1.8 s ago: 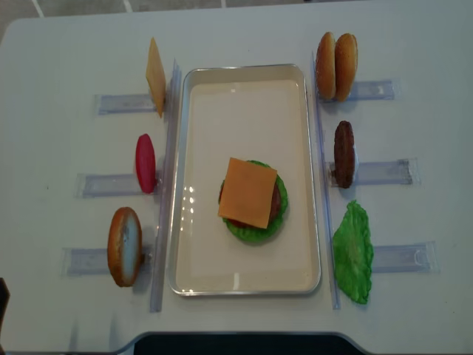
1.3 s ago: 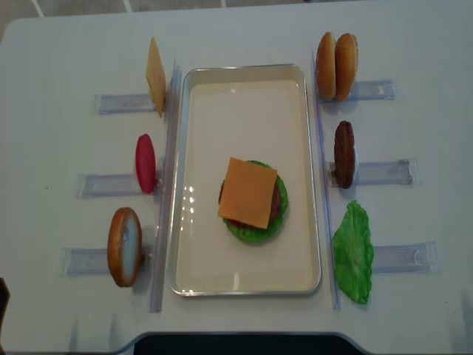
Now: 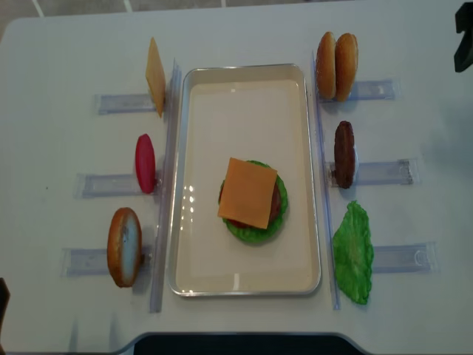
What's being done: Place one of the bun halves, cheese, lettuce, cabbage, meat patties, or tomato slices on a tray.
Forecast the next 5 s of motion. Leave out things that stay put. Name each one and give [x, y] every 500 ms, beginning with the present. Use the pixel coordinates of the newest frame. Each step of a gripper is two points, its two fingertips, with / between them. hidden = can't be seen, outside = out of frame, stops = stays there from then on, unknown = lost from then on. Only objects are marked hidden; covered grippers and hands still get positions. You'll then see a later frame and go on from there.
sesame top bun half: [326, 65] [326, 65] [326, 65] [326, 65] [326, 65] [326, 65] [326, 65] [326, 65] [324, 64] [315, 61] [306, 59]
right gripper: [457, 72]/[472, 75] [424, 37]/[469, 39] [372, 44]/[415, 50] [317, 41]/[361, 48] [307, 25]/[349, 30] [306, 41]/[346, 45] [305, 51]/[344, 53] [304, 61]/[341, 62] [303, 68]/[337, 68] [300, 64]/[328, 65] [298, 60]/[319, 62]

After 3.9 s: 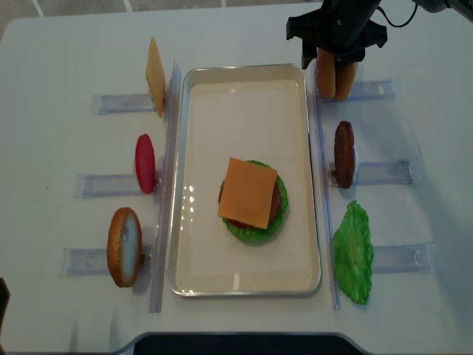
sesame top bun half: [326, 65] [317, 62] [309, 59] [294, 68] [255, 122] [223, 163] [226, 186] [233, 181] [238, 177] [239, 180] [244, 179]
right gripper: [304, 69]/[339, 69] [301, 65]/[330, 66] [298, 61]/[321, 62] [290, 68]/[307, 71] [256, 119]/[270, 125] [226, 161]/[240, 166] [228, 182]/[243, 187] [236, 177]/[250, 183] [241, 172]/[254, 178] [242, 174]/[255, 180] [247, 173]/[261, 179]

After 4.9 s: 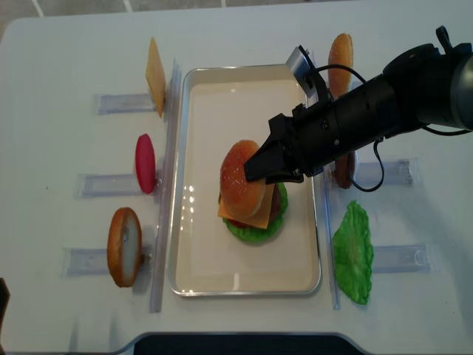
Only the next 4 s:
sesame top bun half: [243, 179] [247, 181] [251, 183] [256, 185] stops
right gripper: [246, 174]/[259, 180] [252, 168]/[267, 173] [258, 163]/[275, 167] [264, 158]/[283, 161] [345, 139]/[364, 144] [412, 124]/[432, 130] outside outside outside

